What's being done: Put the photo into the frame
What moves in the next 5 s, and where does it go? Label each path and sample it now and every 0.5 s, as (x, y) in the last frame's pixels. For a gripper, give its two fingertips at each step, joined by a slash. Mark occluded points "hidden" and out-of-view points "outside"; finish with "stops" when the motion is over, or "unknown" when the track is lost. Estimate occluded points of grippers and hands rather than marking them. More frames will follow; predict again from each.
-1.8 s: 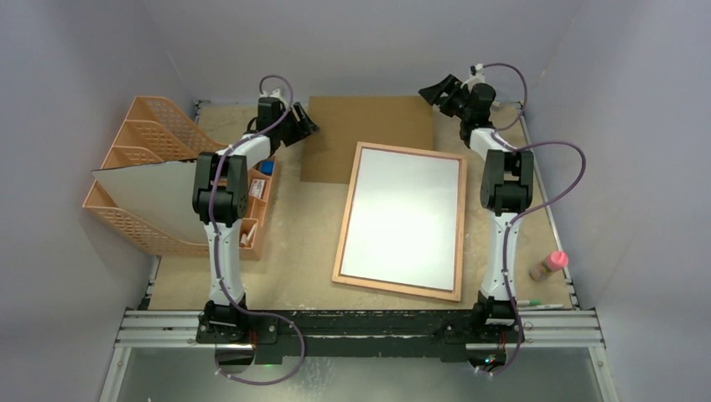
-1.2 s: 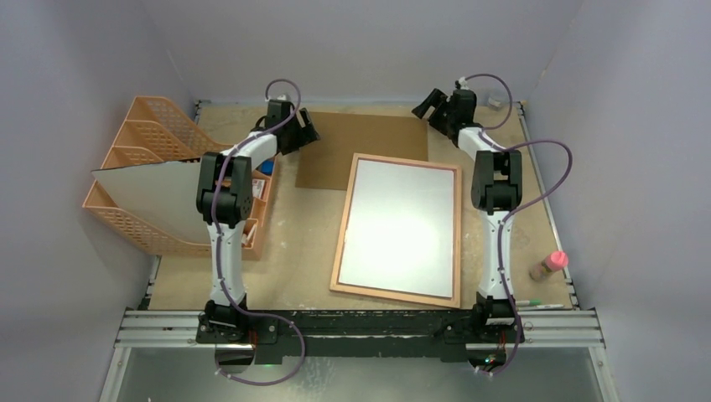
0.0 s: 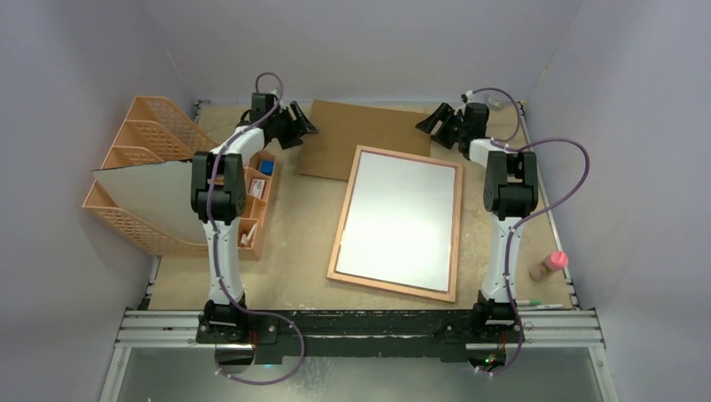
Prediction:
brown backing board: (364, 144) (366, 124) (361, 115) (357, 115) (358, 113) (360, 106) (362, 102) (364, 138) (367, 166) (369, 183) (369, 188)
wooden picture frame: (400, 222) (400, 215) (400, 226) (398, 237) stops
robot's left gripper: (306, 141)/(320, 131) (303, 120)/(316, 111) (298, 130)/(312, 123) (295, 135)/(310, 129) (295, 134)/(310, 128) (298, 123)/(311, 116) (300, 128)/(312, 119) (297, 151)/(311, 141) (304, 176)/(319, 167) (302, 187)/(319, 180) (295, 196)/(319, 188)
robot's right gripper: (414, 126)/(427, 136) (418, 110)/(428, 119) (414, 93)/(423, 99) (405, 88)/(415, 92) (405, 86)/(415, 92) (411, 70)/(422, 78) (414, 63)/(425, 70) (417, 104)/(430, 116) (421, 148)/(436, 160) (418, 157)/(435, 168) (422, 159)/(445, 171)

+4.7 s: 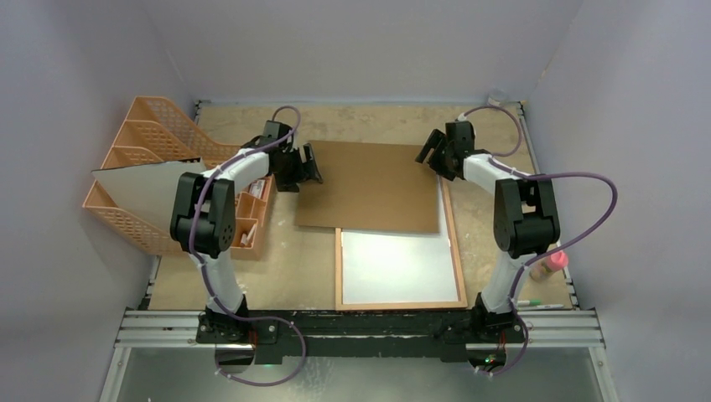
brown backing board: (369, 188) (369, 188) (369, 188) (375, 187) (379, 185) (384, 174) (384, 162) (384, 161) (385, 160) (386, 155) (392, 140)
robot's left gripper: (300, 189)/(322, 181) (290, 198)/(315, 189) (290, 222)/(313, 210) (309, 222)/(323, 209) (312, 217)/(316, 211) (314, 190)/(315, 188) (315, 159)/(316, 158) (315, 156)/(316, 155) (316, 155)/(316, 153) (316, 153)/(317, 147) (305, 129)/(316, 110)
robot's right gripper: (417, 159)/(436, 171) (430, 147)/(455, 158) (406, 152)/(432, 160) (389, 156)/(415, 161) (383, 155)/(409, 160) (378, 158)/(404, 159) (350, 174)/(375, 156) (360, 193)/(380, 172) (380, 183)/(383, 179) (384, 177)/(384, 177) (393, 151)/(393, 151)

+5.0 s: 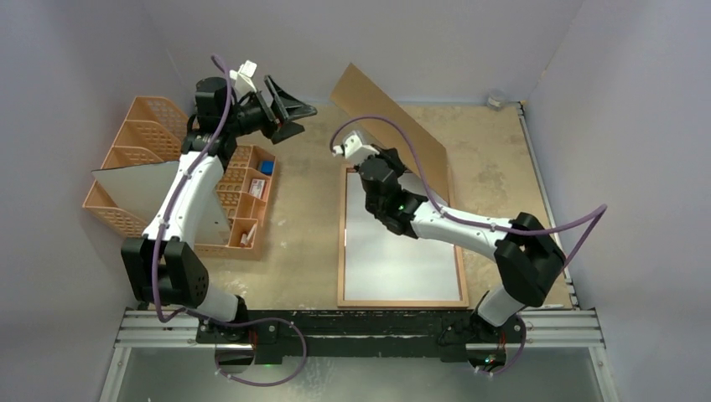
brown backing board: (392, 139) (425, 115) (410, 129) (406, 143) (408, 151) (413, 155) (409, 157) (397, 166) (386, 178) (377, 190) (375, 195)
wooden picture frame: (399, 235) (399, 235) (399, 235) (399, 235) (399, 235) (399, 235) (396, 233) (373, 211) stops
robot's left gripper: (304, 127)/(315, 110) (304, 131)/(320, 118) (318, 182)/(340, 171) (319, 206)/(341, 197) (328, 211)/(341, 207) (337, 206)/(346, 204) (335, 202)/(341, 200) (311, 191)/(316, 187) (294, 191)/(310, 183) (294, 194)/(305, 189) (300, 196)/(310, 190)
robot's right gripper: (395, 147)/(395, 147) (417, 97)/(417, 97) (418, 88)/(418, 88) (427, 95)/(427, 95) (433, 107)/(433, 107) (439, 112)/(439, 112) (436, 113)/(436, 113) (426, 123)/(426, 123) (420, 143)/(420, 143) (415, 153)/(415, 153) (412, 161)/(412, 161)

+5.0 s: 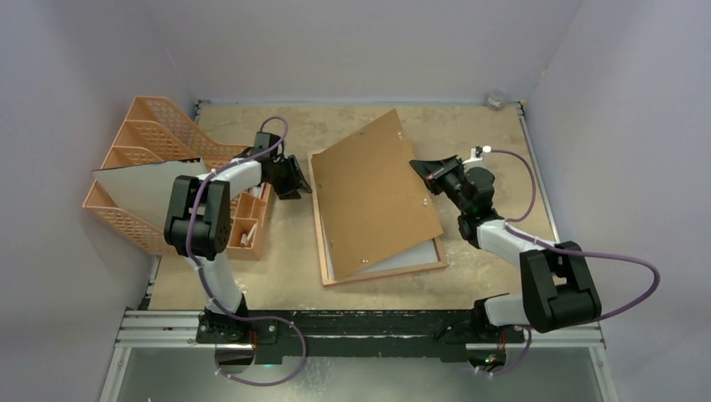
brown backing board: (374, 195) (372, 196) (369, 198) (368, 203) (369, 206) (367, 212) stops
robot's right gripper: (413, 161)/(413, 161) (414, 163)/(414, 163) (410, 168)/(410, 168) (407, 176)/(409, 179) (400, 177)/(414, 186) (395, 188)/(413, 197) (400, 182)/(420, 191) (404, 188)/(426, 196) (406, 198)/(427, 204) (400, 171)/(421, 177) (401, 171)/(418, 175)

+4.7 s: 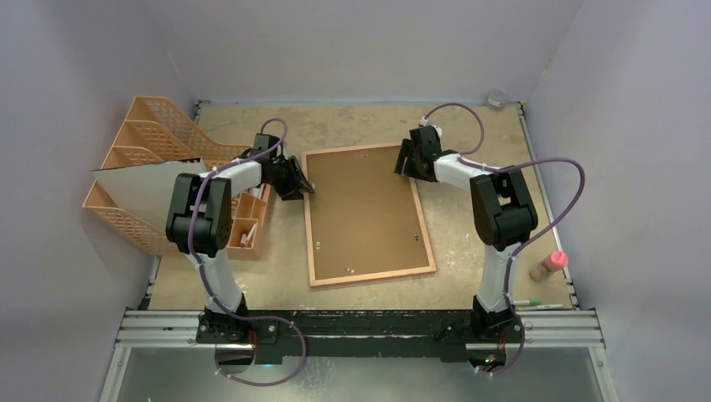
robot's left gripper: (303, 196)/(312, 191) (303, 196)/(312, 191) (303, 196)/(312, 191) (303, 196)/(312, 191) (303, 196)/(312, 191) (303, 197)/(312, 191) (299, 199)/(313, 190) (293, 213)/(308, 205) stops
robot's right gripper: (399, 170)/(419, 175) (402, 171)/(418, 175) (402, 169)/(417, 172) (402, 171)/(417, 173) (408, 172)/(413, 173) (407, 176)/(417, 177) (413, 192)/(435, 196) (406, 236)/(426, 238) (414, 244)/(423, 244) (417, 244)/(421, 244) (414, 237)/(425, 239)

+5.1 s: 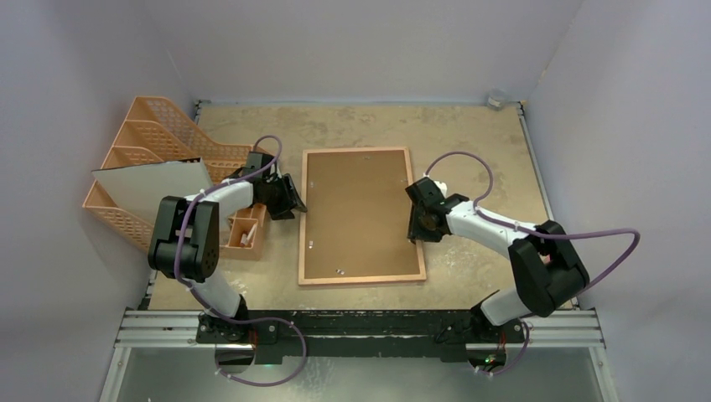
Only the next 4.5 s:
brown backing board: (360, 215) (358, 215) (358, 215) (358, 215) (358, 215) (379, 209) (390, 205) stops
wooden picture frame: (360, 215) (358, 215) (358, 215) (358, 215) (358, 215) (379, 209) (390, 205) stops
robot's left gripper: (294, 216)/(305, 209) (294, 216)/(305, 209) (294, 216)/(305, 210) (294, 216)/(305, 210) (294, 216)/(306, 209) (316, 220)/(322, 217) (340, 215)/(345, 212) stops
robot's right gripper: (413, 236)/(424, 238) (408, 241)/(419, 242) (411, 242)/(418, 242) (412, 241)/(419, 242) (397, 210)/(416, 214) (361, 204)/(374, 207) (358, 224)/(365, 225) (355, 234)/(361, 234) stops

